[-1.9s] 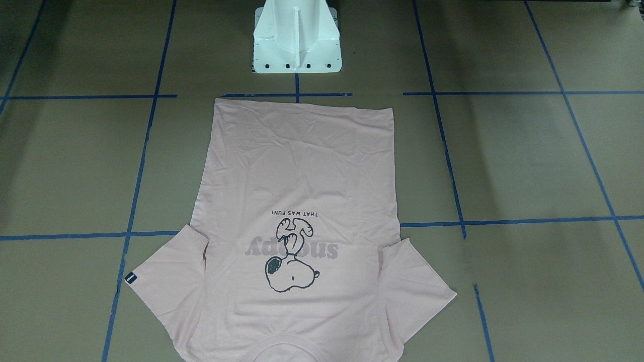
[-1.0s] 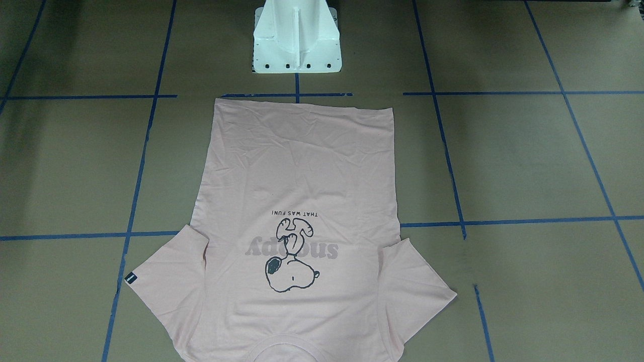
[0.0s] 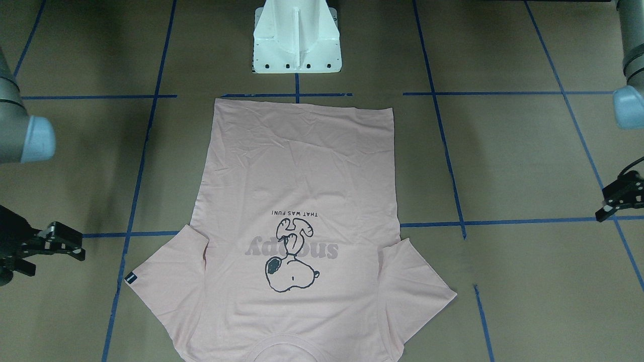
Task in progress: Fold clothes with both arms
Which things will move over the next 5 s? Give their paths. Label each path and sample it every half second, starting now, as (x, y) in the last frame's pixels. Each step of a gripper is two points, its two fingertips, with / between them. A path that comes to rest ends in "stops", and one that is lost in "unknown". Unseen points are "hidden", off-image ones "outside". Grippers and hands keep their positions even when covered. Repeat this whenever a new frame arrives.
robot's left gripper: outside/(600, 218) (608, 256)/(562, 241) (584, 258)/(540, 246) (582, 258)/(538, 246) (582, 258)/(538, 245) (581, 258)/(537, 245) (581, 257)/(537, 245) (581, 257)/(537, 245) (581, 257)/(537, 245) (581, 257)/(537, 245) (574, 257)/(531, 245)
robot's right gripper: (82, 259)/(35, 274) (144, 282)/(102, 290) (150, 287)/(108, 293) (150, 286)/(110, 292) (151, 281)/(110, 288) (144, 284)/(121, 287) (138, 285)/(137, 285) (166, 282)/(165, 282) (227, 292)/(226, 292) (255, 305)/(254, 305) (277, 295)/(249, 302)

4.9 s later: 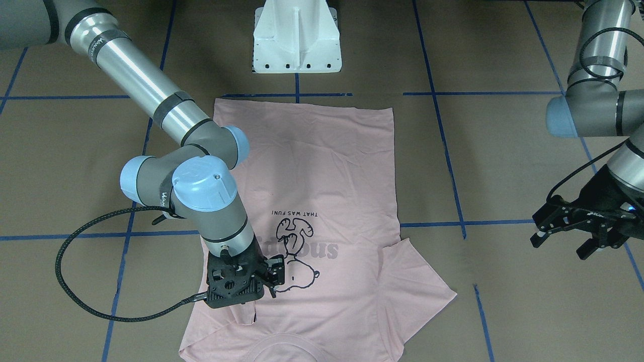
robot's left gripper: (577, 257)/(534, 245) (503, 261)/(463, 255) (468, 278)/(431, 278) (476, 295)/(439, 297) (473, 299)/(438, 301) (465, 297)/(432, 298) (459, 297)/(432, 298) (443, 300)/(442, 300) (411, 292)/(410, 292) (339, 276)/(339, 276) (332, 275)/(323, 277)
robot's right gripper: (275, 297)/(250, 303) (273, 268)/(230, 272) (211, 239)/(169, 241) (199, 235)/(156, 239) stops

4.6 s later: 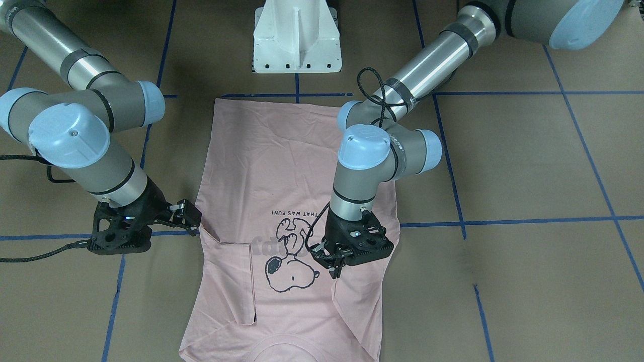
robot's left gripper: (334, 276)/(334, 276) (332, 271)/(311, 274) (348, 233)/(311, 235) (389, 178)/(351, 177) (403, 154)/(366, 151) stops
robot's right gripper: (196, 234)/(154, 238) (197, 234)/(155, 238) (194, 209)/(153, 213) (212, 158)/(175, 158) (237, 120)/(205, 118) (239, 108)/(208, 105) (234, 108)/(204, 105) (235, 108)/(204, 105) (235, 106)/(207, 103) (231, 107)/(211, 104) (225, 106)/(218, 106)

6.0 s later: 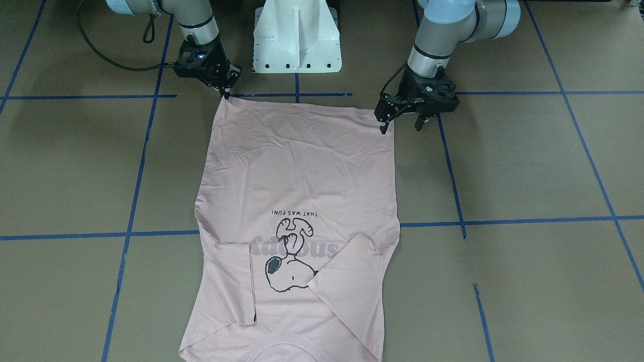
pink Snoopy T-shirt: (293, 241) (293, 241) (293, 241) (293, 241) (293, 241) (293, 240) (290, 223) (289, 199) (288, 177) (288, 201) (286, 216)
robot's left gripper: (415, 131)/(383, 133) (405, 110)/(377, 116) (402, 108)/(375, 114) (403, 110)/(378, 117) (397, 113)/(381, 117) (386, 112)/(385, 112) (378, 85)/(377, 85) (367, 47)/(366, 47) (365, 40)/(364, 40) (367, 83)/(367, 83) (373, 149)/(372, 149)
robot's right gripper: (227, 100)/(227, 100) (228, 100)/(227, 100) (227, 101)/(227, 101) (226, 101)/(226, 101) (226, 101)/(225, 101) (224, 99)/(224, 99) (210, 85)/(210, 85) (212, 48)/(211, 48) (211, 50)/(210, 51) (206, 110)/(205, 110) (182, 179)/(181, 179)

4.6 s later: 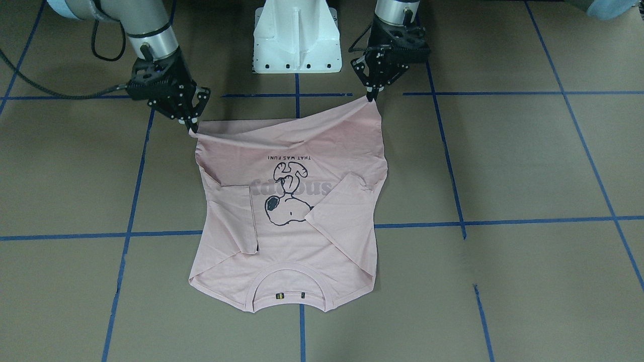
pink Snoopy T-shirt: (288, 207) (285, 219) (285, 225) (286, 231) (287, 235) stops
robot's left gripper: (370, 100)/(369, 100) (378, 169)/(377, 169) (399, 226)/(398, 226) (404, 250)/(404, 251) (408, 271)/(407, 271) (404, 274)/(403, 275) (402, 274)/(398, 275) (415, 266)/(381, 274) (410, 261)/(373, 269) (405, 257)/(369, 265) (403, 255)/(367, 263)
robot's right gripper: (197, 132)/(196, 132) (180, 192)/(179, 192) (170, 246)/(169, 246) (176, 279)/(175, 279) (172, 291)/(172, 291) (173, 293)/(172, 293) (179, 289)/(173, 289) (199, 275)/(162, 277) (208, 217)/(172, 216) (211, 190)/(179, 184) (209, 185)/(178, 178)

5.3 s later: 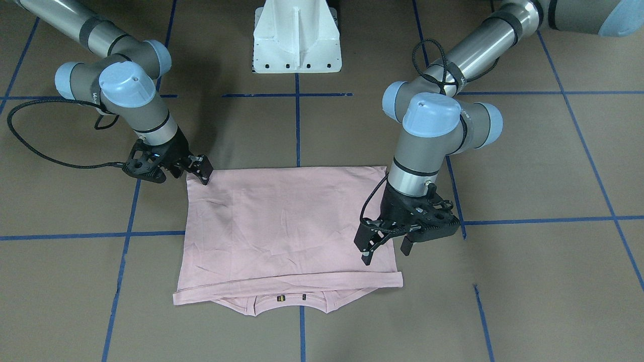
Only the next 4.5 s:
pink Snoopy T-shirt: (286, 236) (283, 232) (277, 224) (250, 172) (238, 147) (235, 141) stops
robot's left gripper: (403, 255)/(367, 263) (403, 254)/(368, 263) (404, 254)/(368, 263) (397, 249)/(361, 256) (384, 240)/(349, 247) (368, 203)/(333, 208) (352, 149)/(322, 158) (352, 133)/(325, 145) (350, 129)/(326, 140) (340, 131)/(332, 135)
robot's right gripper: (207, 184)/(181, 179) (201, 181)/(196, 180) (195, 157)/(194, 157) (197, 88)/(196, 87) (199, 53)/(198, 52) (221, 58)/(196, 51) (223, 78)/(192, 71) (223, 86)/(191, 82) stops

